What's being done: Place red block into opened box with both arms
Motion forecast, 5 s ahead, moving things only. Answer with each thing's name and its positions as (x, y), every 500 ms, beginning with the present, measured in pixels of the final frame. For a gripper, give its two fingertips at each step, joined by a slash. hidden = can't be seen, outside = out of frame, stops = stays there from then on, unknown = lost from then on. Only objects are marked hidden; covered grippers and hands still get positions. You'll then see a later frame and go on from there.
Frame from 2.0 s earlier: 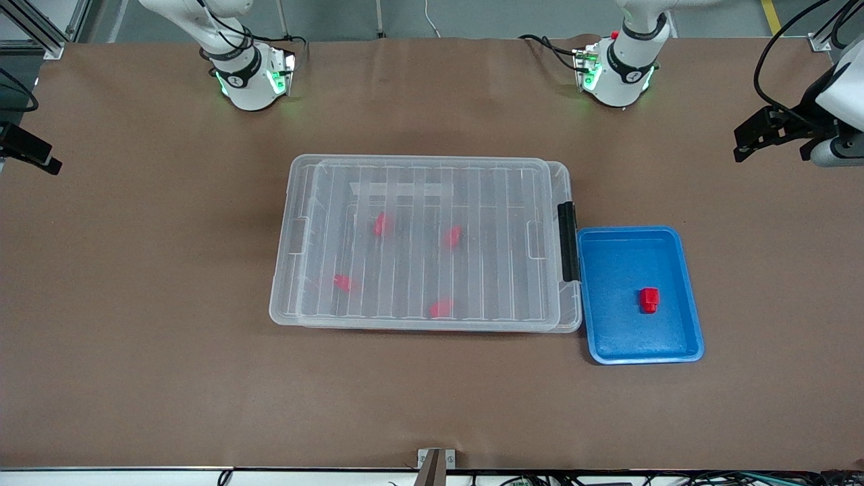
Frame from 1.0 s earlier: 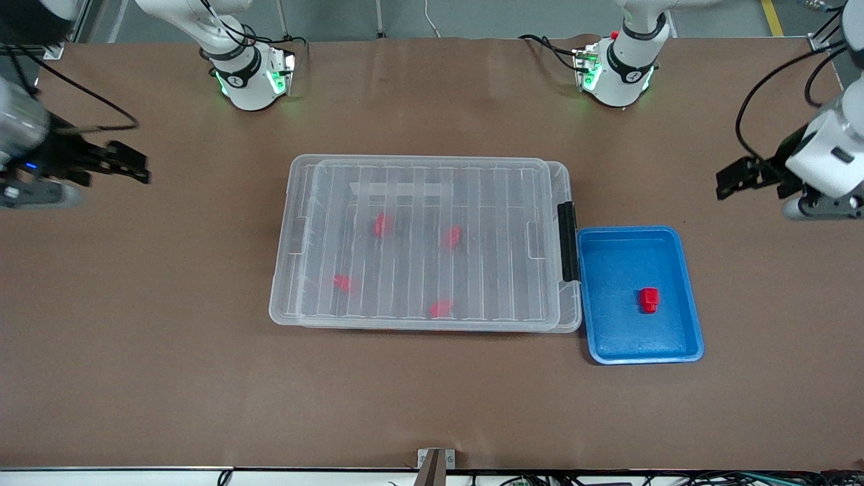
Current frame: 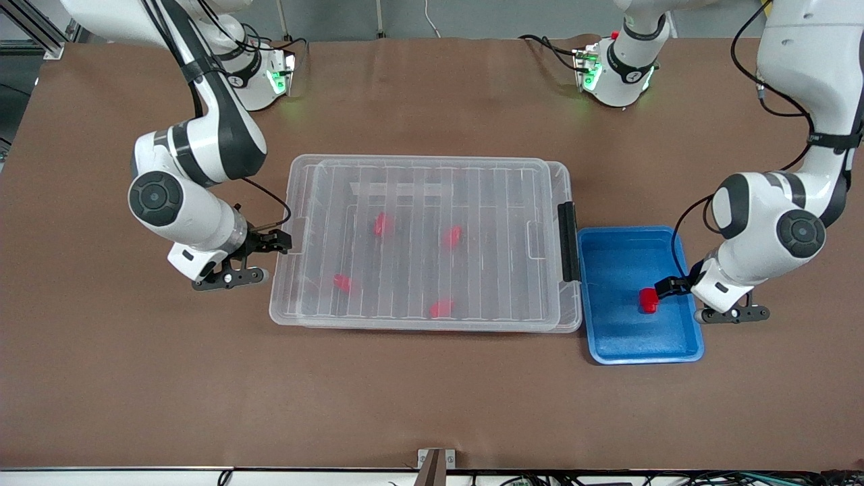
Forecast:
red block: (649, 300) (649, 300) (653, 301) (659, 302) (664, 303) (621, 287) (554, 262) hidden hidden hidden hidden
clear plastic box lid: (419, 243) (416, 243) (400, 243) (379, 242) (358, 242) (345, 242) (336, 242) stops
robot's left gripper: (661, 295)/(698, 293) (649, 303)/(680, 301) (646, 302)/(674, 301) (647, 301)/(662, 301) (656, 306)/(669, 306) (631, 285)/(647, 284) (540, 256)/(555, 253) (509, 253)/(523, 251) (498, 251)/(512, 249) (495, 252)/(508, 252) (490, 253)/(514, 252)
robot's right gripper: (242, 256)/(283, 250) (245, 257)/(285, 251) (238, 258)/(278, 252) (216, 259)/(256, 252) (191, 259)/(231, 251) (168, 260)/(208, 250) (158, 256)/(200, 248) (99, 236)/(150, 235) (5, 166)/(64, 172) outside/(33, 157) outside/(41, 163)

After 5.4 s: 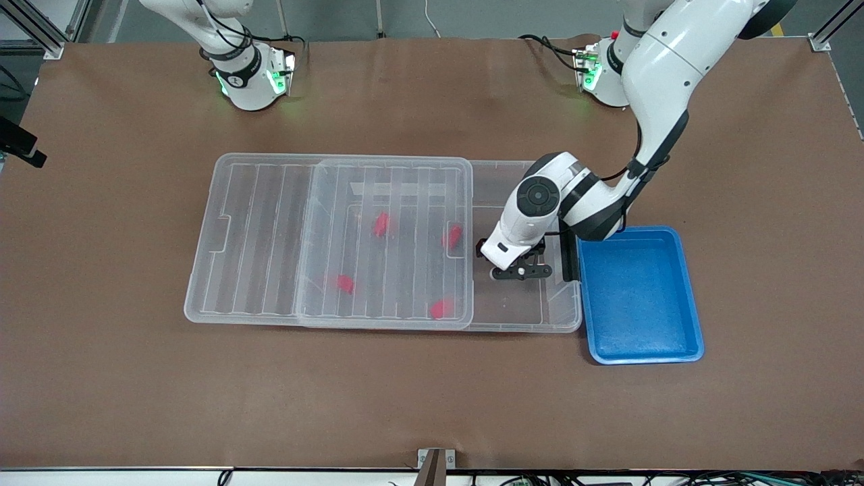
clear plastic box lid: (335, 242) (335, 242) (335, 242) (335, 242) (335, 242) (339, 242) (353, 242) (375, 242) (397, 242) (407, 242) (414, 243)
robot's left gripper: (487, 256)/(523, 255) (503, 260)/(543, 258) (580, 263)/(632, 258) (657, 245)/(712, 234) (725, 204)/(786, 202) (749, 152)/(808, 149) (733, 141)/(792, 140) stops
robot's right gripper: outside/(42, 163) outside/(46, 165) (63, 233)/(96, 232) (166, 245)/(166, 245) (187, 242)/(187, 242) (203, 243)/(204, 243) (218, 242)/(218, 242) (241, 240)/(242, 240) (264, 241)/(265, 241) (279, 243)/(279, 243) (281, 244)/(282, 244)

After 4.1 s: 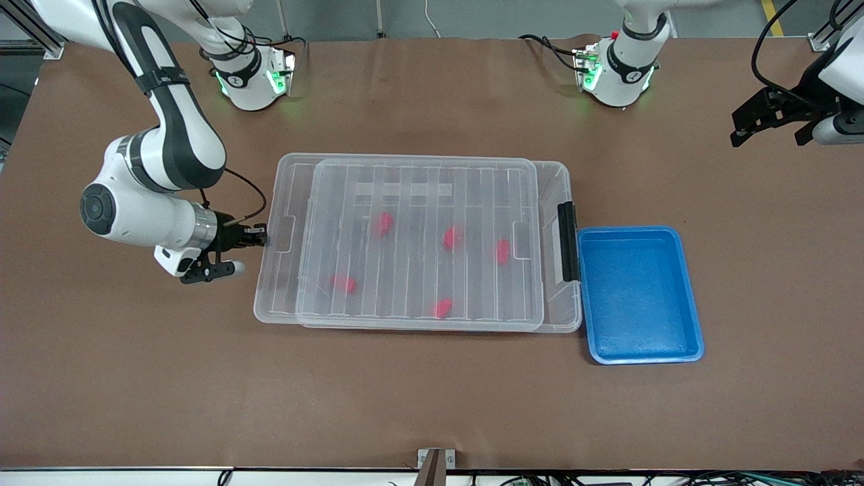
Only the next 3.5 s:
clear plastic box lid: (402, 242) (409, 242) (415, 243) stops
robot's right gripper: (268, 242)/(268, 242) (281, 244)/(281, 244) (281, 244)/(282, 244) (282, 245)/(283, 245) (265, 243)/(276, 241) (148, 234)/(187, 234) (45, 183)/(95, 190) outside/(46, 155)

